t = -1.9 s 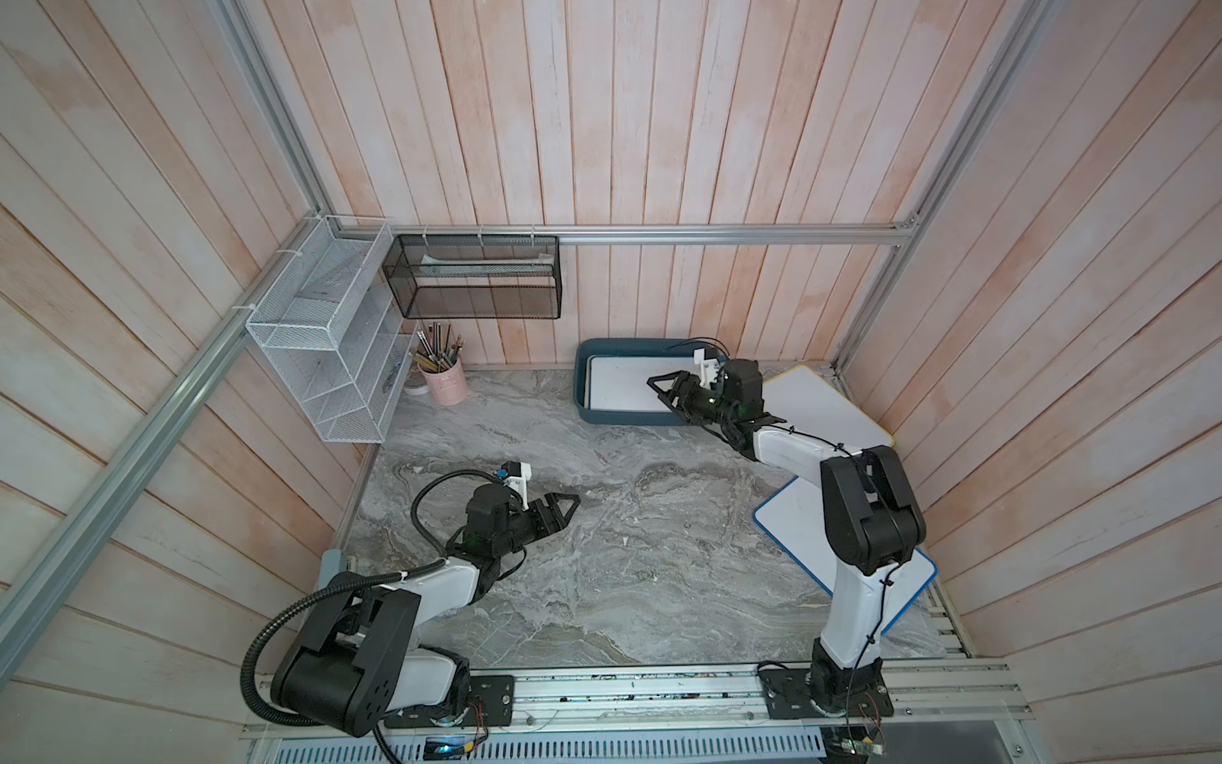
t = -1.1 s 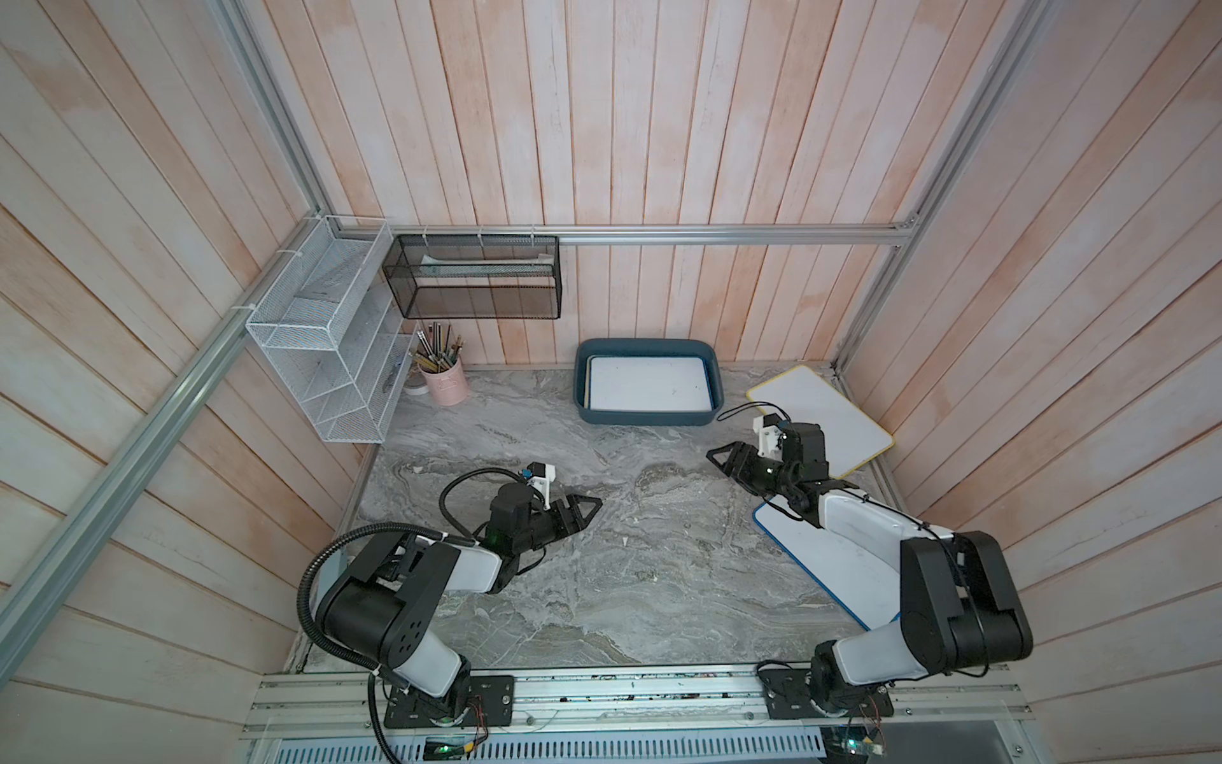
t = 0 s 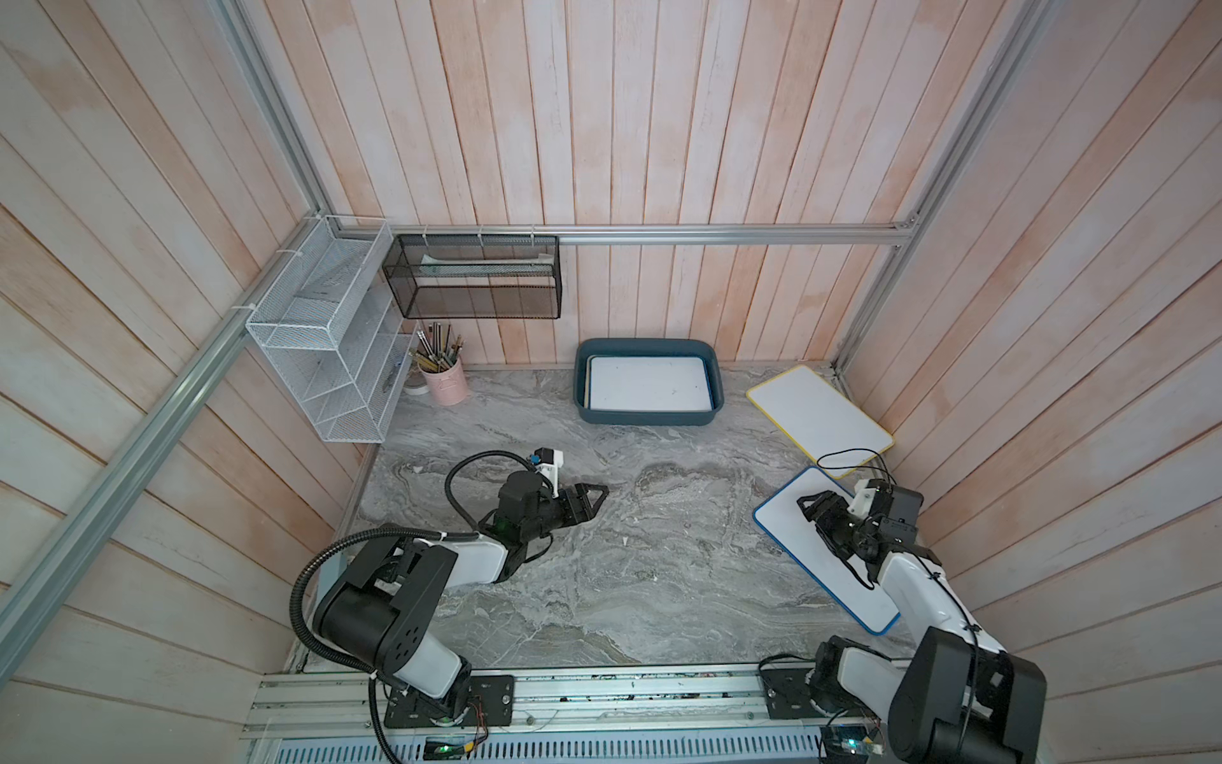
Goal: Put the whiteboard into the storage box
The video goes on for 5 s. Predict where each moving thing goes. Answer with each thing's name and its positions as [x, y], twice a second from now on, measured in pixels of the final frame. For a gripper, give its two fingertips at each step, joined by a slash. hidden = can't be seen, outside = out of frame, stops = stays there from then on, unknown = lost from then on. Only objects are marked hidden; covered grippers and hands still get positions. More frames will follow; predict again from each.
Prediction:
blue-framed whiteboard: [844, 546] [844, 546] [844, 546] [795, 535] [720, 521] [705, 518] [705, 518] [701, 523] [659, 541] stops
robot's left gripper: [584, 495]/[607, 490] [587, 494]/[610, 488] [588, 493]/[610, 487] [588, 495]/[610, 488] [583, 494]/[606, 487] [584, 502]/[607, 494] [628, 527]/[652, 521] [623, 527]/[646, 519] [603, 513]/[624, 502] [592, 518]/[615, 506] [581, 532]/[609, 526]
robot's right gripper: [801, 501]/[817, 523] [795, 513]/[813, 533] [759, 512]/[779, 528] [700, 495]/[718, 507] [621, 487]/[636, 497] [657, 461]/[672, 471] [727, 473]/[747, 483] [730, 487]/[750, 496] [689, 513]/[708, 522] [690, 504]/[708, 513] [691, 517]/[710, 526]

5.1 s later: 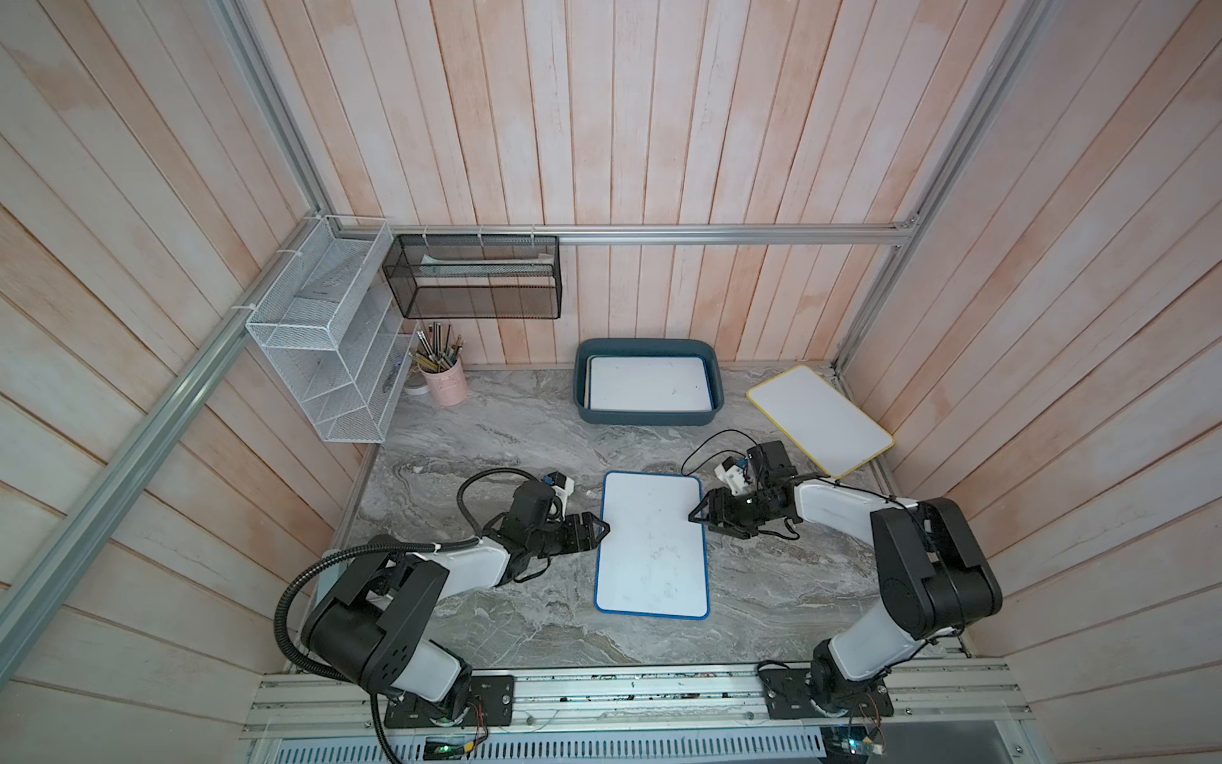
blue-framed whiteboard: [651, 544] [653, 543] [655, 543] [650, 539] [653, 539] [656, 537] [657, 528] stops
robot's left gripper: [581, 534]/[609, 528] [598, 542]/[626, 540] [602, 540]/[629, 539] [597, 531]/[627, 534] [603, 529]/[632, 531] [603, 532]/[631, 532] [602, 531]/[630, 529] [613, 532]/[641, 530] [613, 532]/[640, 530] [610, 533]/[638, 530] [605, 527]/[633, 523]
robot's right gripper: [691, 518]/[709, 527] [690, 524]/[708, 534] [688, 520]/[706, 530] [683, 514]/[699, 526] [686, 506]/[701, 517] [692, 512]/[707, 523] [683, 492]/[697, 504] [663, 500]/[671, 511] [711, 497]/[727, 507] [699, 512]/[714, 520] [687, 508]/[697, 519]

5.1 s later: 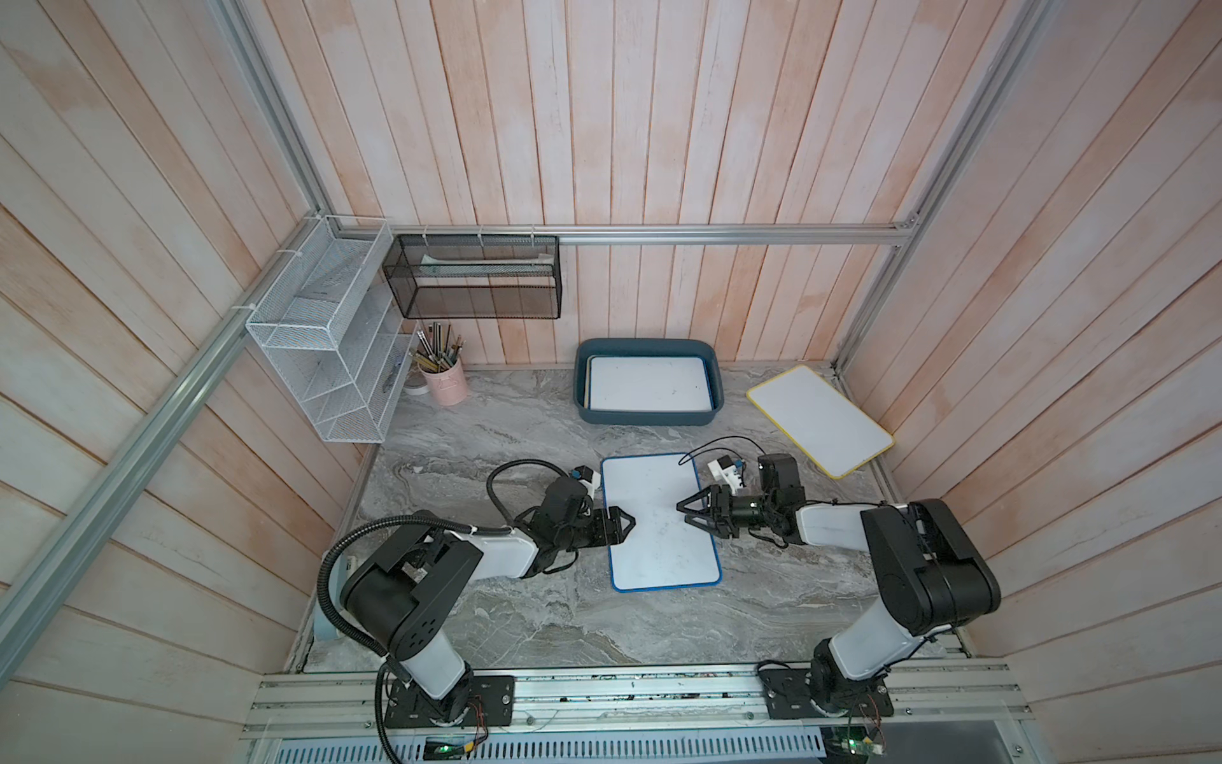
blue-framed whiteboard: [659, 521] [656, 519] [652, 516] [649, 514] [659, 512] [661, 511] [650, 511] [634, 513] [626, 516] [626, 513] [627, 504]
robot's left gripper: [606, 527]/[634, 523] [605, 529]/[634, 525] [602, 530]/[632, 527] [600, 524]/[629, 517] [616, 533]/[644, 527] [615, 533]/[643, 528] [613, 531]/[641, 521] [633, 485]/[657, 475] [577, 504]/[605, 490] [574, 528]/[602, 515] [574, 510]/[602, 497]
robot's right gripper: [679, 507]/[686, 518] [694, 481]/[709, 489] [685, 507]/[701, 513] [681, 493]/[694, 501] [662, 496]/[669, 506] [698, 492]/[713, 501] [689, 492]/[702, 498] [672, 510]/[682, 518] [677, 510]/[689, 518] [664, 520]/[680, 525] [658, 507]/[673, 516]

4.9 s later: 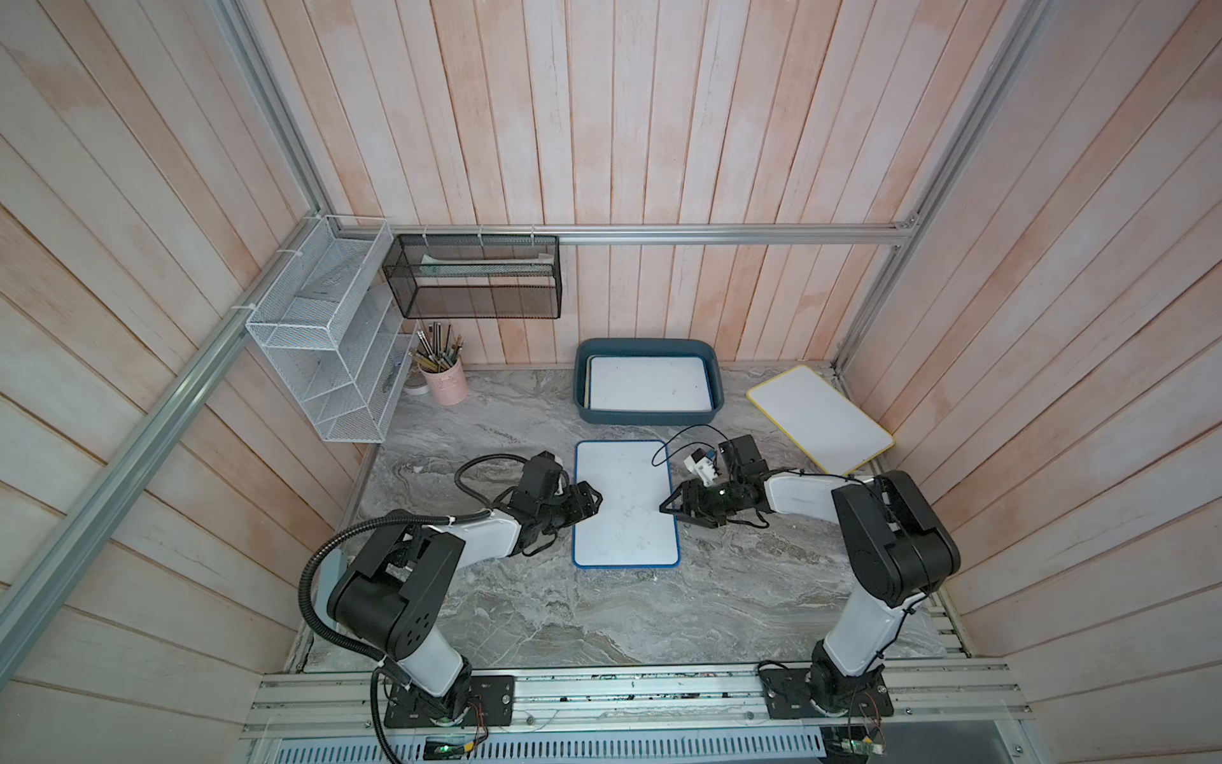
blue-framed whiteboard: [624, 504] [640, 502] [649, 500] [649, 499] [651, 498] [659, 497] [659, 496] [659, 491] [652, 490] [645, 491] [640, 490]
robot's left gripper: [575, 514]/[603, 500] [587, 515]/[614, 502] [601, 527]/[627, 514] [594, 508]/[620, 495] [598, 499]/[624, 487] [607, 501]/[632, 490] [603, 513]/[630, 502] [614, 523]/[640, 513] [601, 512]/[628, 500] [593, 511]/[621, 498] [590, 512]/[618, 498]
robot's right gripper: [659, 510]/[674, 518] [642, 493]/[650, 504] [669, 475]/[680, 485] [688, 466]/[703, 473] [675, 466]/[688, 474] [655, 469]/[664, 478] [705, 505]/[723, 513] [698, 520]/[717, 527] [686, 515]/[699, 527] [681, 516]/[691, 531] [679, 514]/[688, 530]

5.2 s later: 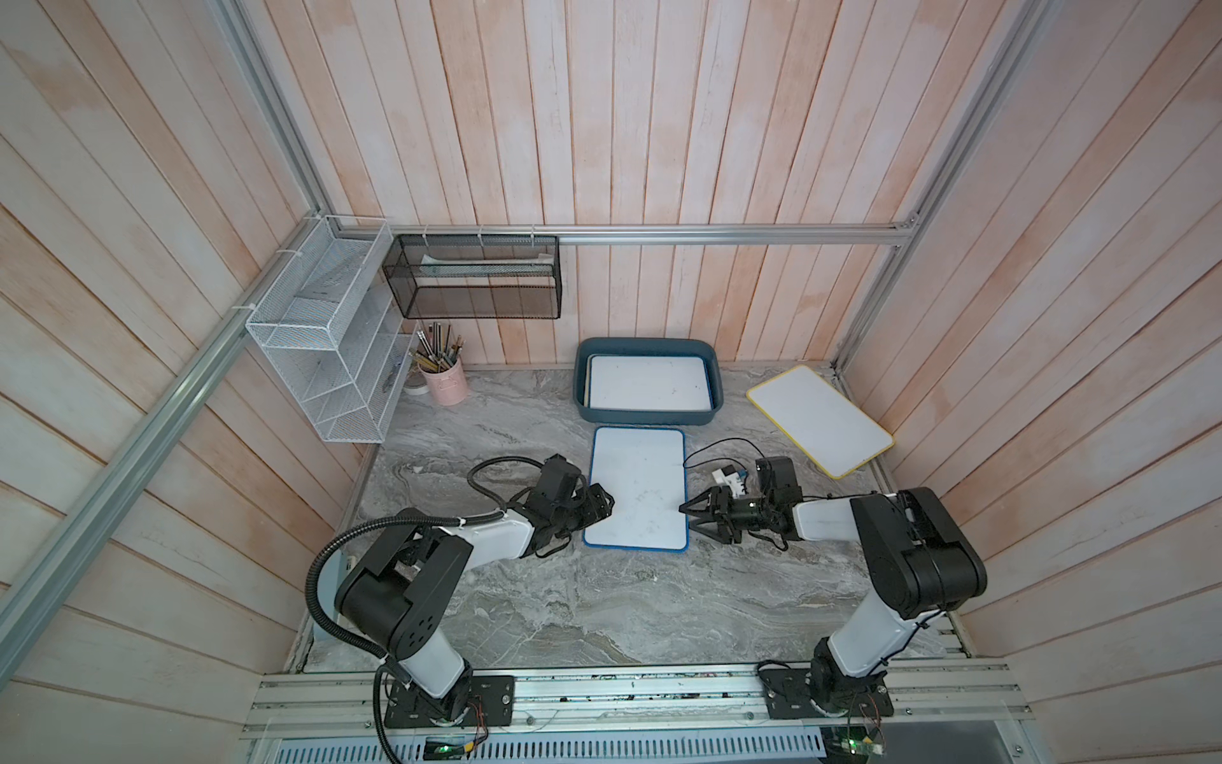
robot's left gripper: [587, 516]/[616, 502] [623, 536]/[649, 522] [614, 541]/[642, 528] [614, 540]/[642, 526] [619, 538]/[647, 525] [624, 541]/[651, 530] [620, 542]/[648, 532] [608, 541]/[637, 529] [598, 550]/[628, 536] [597, 544]/[628, 529] [597, 527]/[628, 511]
robot's right gripper: [679, 508]/[687, 524] [666, 501]/[669, 515] [713, 490]/[726, 502] [692, 503]/[706, 508] [680, 504]/[688, 514] [690, 501]/[703, 510] [702, 516]/[721, 521] [693, 516]/[707, 524] [687, 525]/[699, 534] stops

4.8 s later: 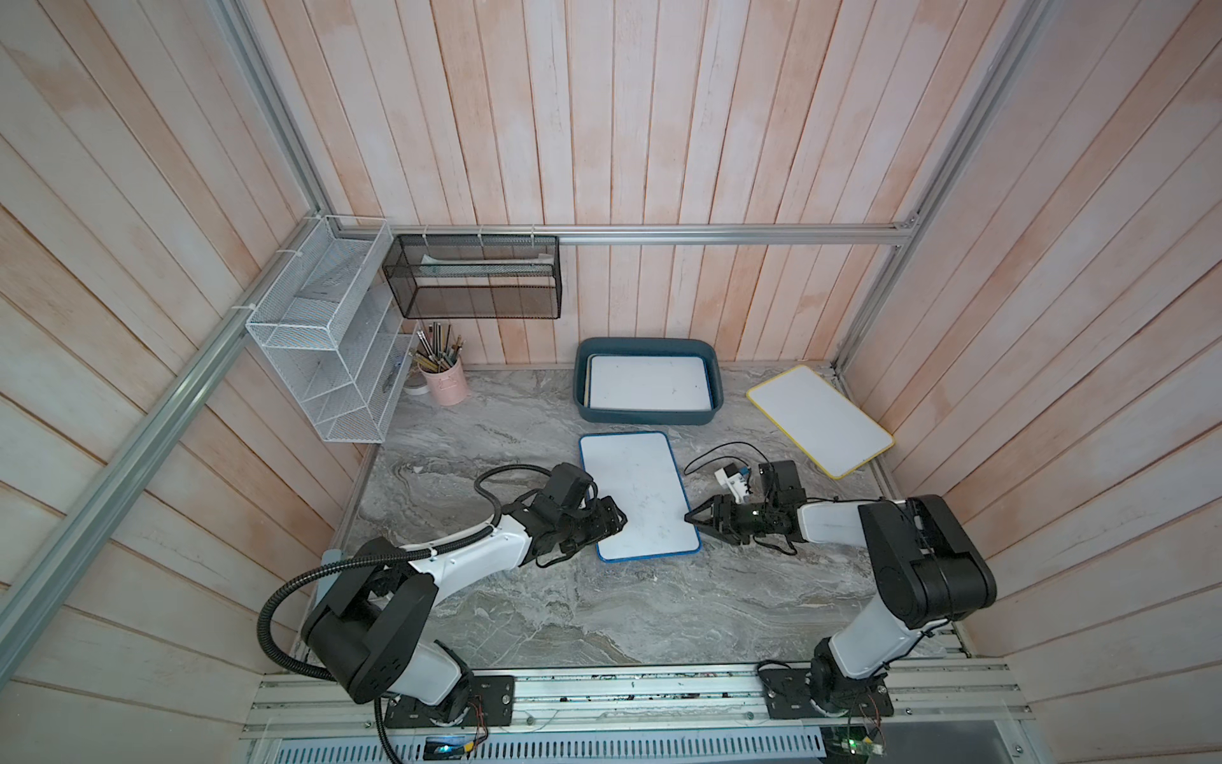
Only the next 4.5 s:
blue-framed whiteboard: [638, 497] [642, 486] [645, 478] [652, 491] [651, 488] [651, 485] [658, 488] [655, 477] [652, 462] [649, 455]
robot's left gripper: [597, 535]/[628, 519] [597, 517]/[627, 501] [600, 502]/[629, 485] [640, 498]/[663, 484] [619, 498]/[642, 483] [591, 501]/[615, 485] [574, 499]/[597, 482] [585, 487]/[601, 470] [606, 471]/[610, 463] [607, 457]/[608, 455]

